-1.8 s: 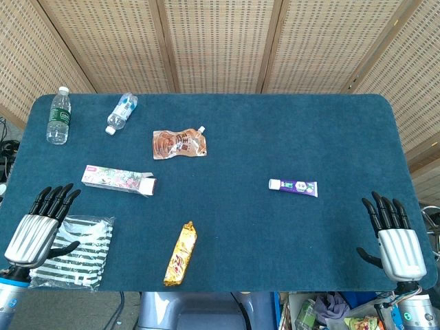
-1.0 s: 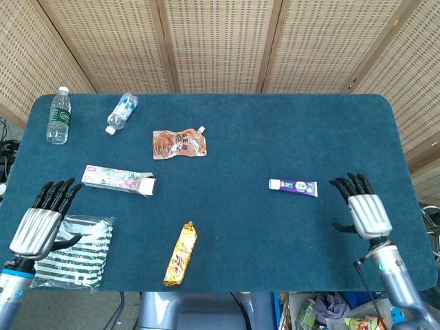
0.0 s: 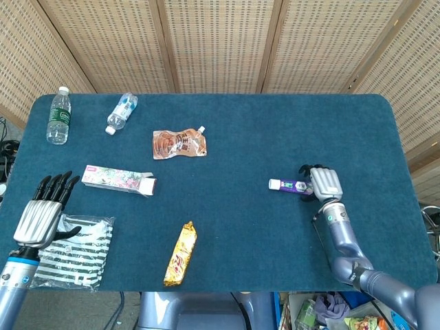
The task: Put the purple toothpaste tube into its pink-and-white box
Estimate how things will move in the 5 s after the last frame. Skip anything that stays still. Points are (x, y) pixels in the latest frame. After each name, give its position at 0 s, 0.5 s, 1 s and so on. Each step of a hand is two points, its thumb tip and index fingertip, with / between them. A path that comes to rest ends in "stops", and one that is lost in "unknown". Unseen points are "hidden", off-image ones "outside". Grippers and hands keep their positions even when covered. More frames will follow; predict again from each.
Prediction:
purple toothpaste tube: (293, 187) (293, 187) (291, 188) (287, 190) (294, 199) (305, 199) (308, 200) (309, 201) (310, 201) (307, 204) (302, 199)
pink-and-white floral box: (118, 180) (118, 180) (118, 180) (118, 180) (118, 180) (118, 180) (118, 180) (118, 180) (118, 179) (139, 171) (187, 169)
left robot hand: (81, 228)/(80, 176) (81, 226)/(79, 175) (82, 227)/(80, 176) (89, 217)/(93, 167) (93, 195)/(111, 150) (100, 198)/(120, 157) (109, 197)/(126, 158) (116, 194)/(131, 165) (118, 192)/(129, 167) (135, 184)/(149, 159) (183, 181)/(202, 159)
right robot hand: (301, 198)/(299, 172) (295, 196)/(294, 175) (293, 195)/(295, 180) (291, 198)/(290, 182) (298, 207)/(298, 192) (309, 207)/(309, 191) (311, 208)/(312, 192) (313, 209)/(313, 193) (314, 209)/(314, 194) (311, 210)/(311, 195) (307, 207)/(306, 191)

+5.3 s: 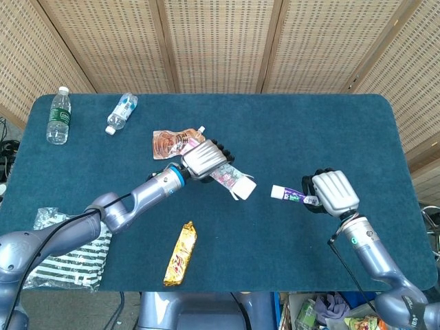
purple toothpaste tube: (298, 197) (295, 194) (292, 190) (295, 191) (297, 192) (302, 191) (303, 191) (300, 189) (299, 187) (295, 187) (293, 185)
pink-and-white floral box: (217, 168) (231, 167) (239, 169) (245, 170) (247, 169) (247, 167) (249, 169) (250, 169) (253, 171) (257, 173) (259, 175)
left robot hand: (212, 180)/(234, 159) (226, 179)/(247, 157) (236, 180)/(258, 159) (243, 181)/(265, 160) (245, 180)/(268, 159) (243, 179)/(267, 157) (246, 180)/(269, 159) (247, 182)/(269, 159) (251, 183)/(272, 160) (255, 185)/(276, 162) (258, 187)/(277, 163)
right robot hand: (305, 205)/(303, 188) (301, 202)/(300, 186) (297, 198)/(297, 182) (299, 198)/(299, 182) (301, 199)/(300, 183) (305, 199)/(305, 182) (307, 198)/(307, 182) (305, 196)/(303, 179) (305, 195)/(302, 178) (302, 195)/(299, 177) (301, 193)/(296, 174)

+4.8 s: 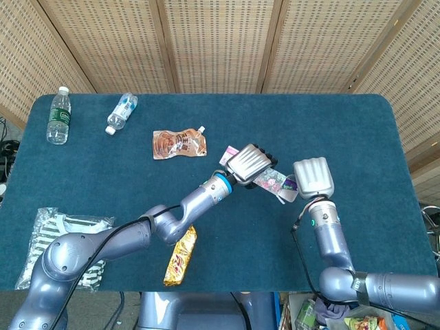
purple toothpaste tube: (294, 186) (291, 184) (301, 184) (308, 175) (314, 169) (316, 166) hidden hidden hidden hidden hidden
pink-and-white floral box: (258, 174) (259, 176) (267, 181) (273, 180) (277, 180) (281, 177) (283, 170) (266, 163) (211, 160) (162, 171) (152, 179)
left robot hand: (256, 186)/(277, 163) (261, 189)/(276, 164) (265, 192)/(276, 166) (271, 192)/(279, 166) (277, 191)/(282, 166) (281, 188)/(284, 162) (282, 181)/(283, 154) (263, 174)/(267, 147) (211, 172)/(219, 146) (162, 182)/(170, 158) (149, 190)/(159, 167)
right robot hand: (301, 194)/(297, 175) (301, 192)/(296, 173) (316, 190)/(325, 170) (318, 183)/(327, 161) (322, 177)/(330, 156) (332, 172)/(340, 154) (362, 167)/(377, 140) (389, 165)/(399, 122) (377, 180)/(368, 133) (366, 204)/(360, 156) (366, 214)/(360, 167)

